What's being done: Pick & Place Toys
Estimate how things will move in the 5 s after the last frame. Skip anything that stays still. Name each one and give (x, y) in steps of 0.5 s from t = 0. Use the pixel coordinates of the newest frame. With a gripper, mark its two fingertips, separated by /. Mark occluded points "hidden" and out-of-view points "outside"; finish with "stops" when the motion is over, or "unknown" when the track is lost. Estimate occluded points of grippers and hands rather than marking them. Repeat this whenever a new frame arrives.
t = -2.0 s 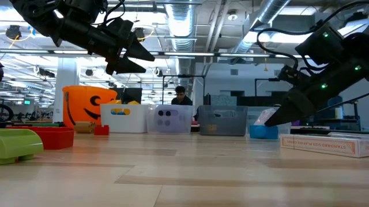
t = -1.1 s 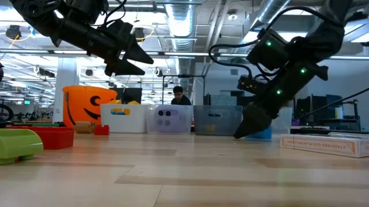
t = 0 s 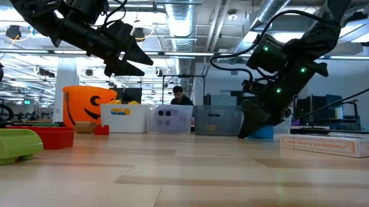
blue toy block: (259, 132) (259, 132) (260, 132) (261, 132) (262, 132) (255, 128) (236, 83) (204, 36) (186, 28) (166, 40) (163, 41)
robot's left gripper: (145, 73)/(153, 64) (145, 74)/(153, 64) (145, 74)/(153, 64) (145, 74)/(153, 64) (145, 74)/(153, 64) (145, 74)/(153, 64) (146, 71)/(154, 60) (155, 55)/(158, 34) (159, 43)/(156, 14) (168, 45)/(165, 15) (176, 49)/(174, 22)
robot's right gripper: (248, 147)/(261, 141) (243, 142)/(254, 134) (248, 143)/(261, 134) (250, 140)/(266, 138) (255, 138)/(270, 136) (246, 133)/(261, 134) (226, 85)/(238, 93) (194, 36)/(204, 45) (180, 32)/(188, 37) (156, 48)/(167, 46) (157, 50)/(170, 46)

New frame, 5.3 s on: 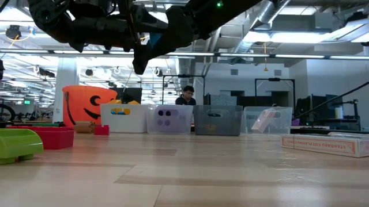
blue toy block: (161, 41) (160, 66) (142, 69) (130, 74) (124, 102) (121, 113) stops
robot's left gripper: (176, 46)/(175, 29) (170, 71)/(171, 64) (143, 69)/(148, 68) (130, 72)/(136, 72) (130, 81)/(138, 81) (152, 76)/(155, 66) (157, 4)/outside outside outside (150, 32)/(152, 24) (101, 76)/(98, 76)
robot's right gripper: (157, 50)/(171, 45) (160, 46)/(177, 41) (168, 31)/(186, 23) (168, 30)/(186, 23) (167, 28)/(186, 22) (169, 14)/(189, 14) (250, 33)/(245, 38) (258, 64)/(265, 64) (301, 37)/(317, 46) (294, 58)/(312, 65) (222, 67)/(235, 63)

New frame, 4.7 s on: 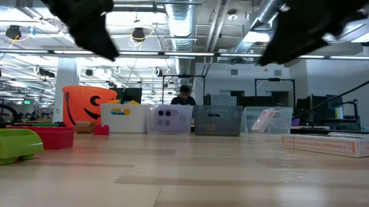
small red toy block: (101, 131) (101, 131) (101, 131) (101, 131) (101, 131) (112, 100) (125, 62) (133, 10) (150, 0) (158, 0) (157, 0)
robot's left gripper: (116, 61)/(119, 56) (102, 91)/(101, 93) (103, 121)/(102, 125) (106, 129)/(105, 135) (99, 137)/(98, 140) (90, 130)/(89, 130) (128, 67)/(128, 61) (138, 16)/(134, 1) (158, 1)/outside outside outside
robot's right gripper: (260, 63)/(276, 63) (213, 73)/(225, 68) (213, 67)/(225, 65) (210, 73)/(223, 71) (209, 80)/(223, 78) (207, 78)/(221, 77) (199, 71)/(213, 69) (167, 16)/(179, 8) (160, 13)/(176, 7) outside outside

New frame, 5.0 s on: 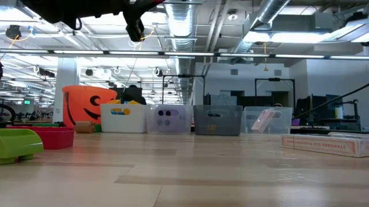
small red toy block: (157, 0) (164, 0) (170, 0) (170, 0) hidden (195, 63) (216, 86) (225, 121) (227, 129) stops
robot's left gripper: outside outside outside outside outside (137, 34)/(131, 8) (137, 36)/(132, 11) (137, 36)/(132, 11) (137, 35)/(131, 10) (132, 34)/(113, 6) (103, 56)/(72, 39)
robot's right gripper: outside outside outside outside (169, 5)/(177, 2) (184, 59)/(191, 55) (209, 92)/(215, 89) (211, 101)/(219, 99) (189, 83)/(195, 82) (170, 16)/(178, 28) (168, 24)/(178, 35)

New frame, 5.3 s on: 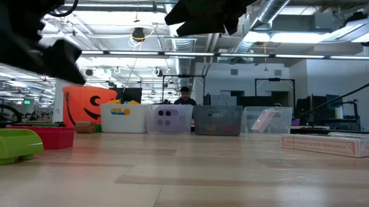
large red toy block: (40, 137) (40, 137) (40, 137) (43, 137) (46, 137) (106, 61) (120, 13) (124, 6) (128, 4) (132, 0) (137, 0)
robot's left gripper: (82, 83)/(43, 73) (63, 113)/(24, 110) (50, 122)/(7, 122) (44, 145)/outside (42, 144)/(18, 147) (110, 70)/(104, 61) (119, 17)/outside (123, 21)/(117, 2) (126, 13)/outside (130, 9)/outside (141, 4)/outside
robot's right gripper: (168, 23)/(177, 34) (167, 26)/(177, 36) (169, 28)/(178, 38) (170, 30)/(179, 39) (170, 30)/(179, 39) (166, 31)/(173, 35) (159, 3)/outside outside outside outside outside

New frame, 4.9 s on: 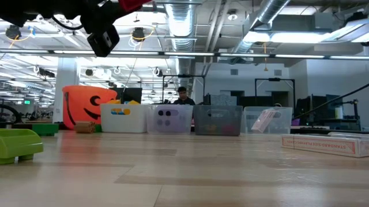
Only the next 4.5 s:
large red toy block: (137, 0) (136, 0) (136, 0) (140, 3) (149, 12) (182, 51) (196, 80) (211, 110) (219, 128) (219, 128)
robot's left gripper: (139, 4)/outside (143, 7)/outside (142, 8)/outside (138, 5)/outside (135, 31)/outside (135, 19)/(132, 2) (136, 28)/(134, 13) (135, 31)/(133, 17) (135, 32)/(133, 16) (130, 15)/outside
robot's right gripper: outside outside outside outside (155, 2)/(154, 4) (183, 49)/(187, 48) (207, 82)/(212, 81) (212, 88)/(221, 85) (204, 82)/(214, 76) (184, 8)/(196, 24)

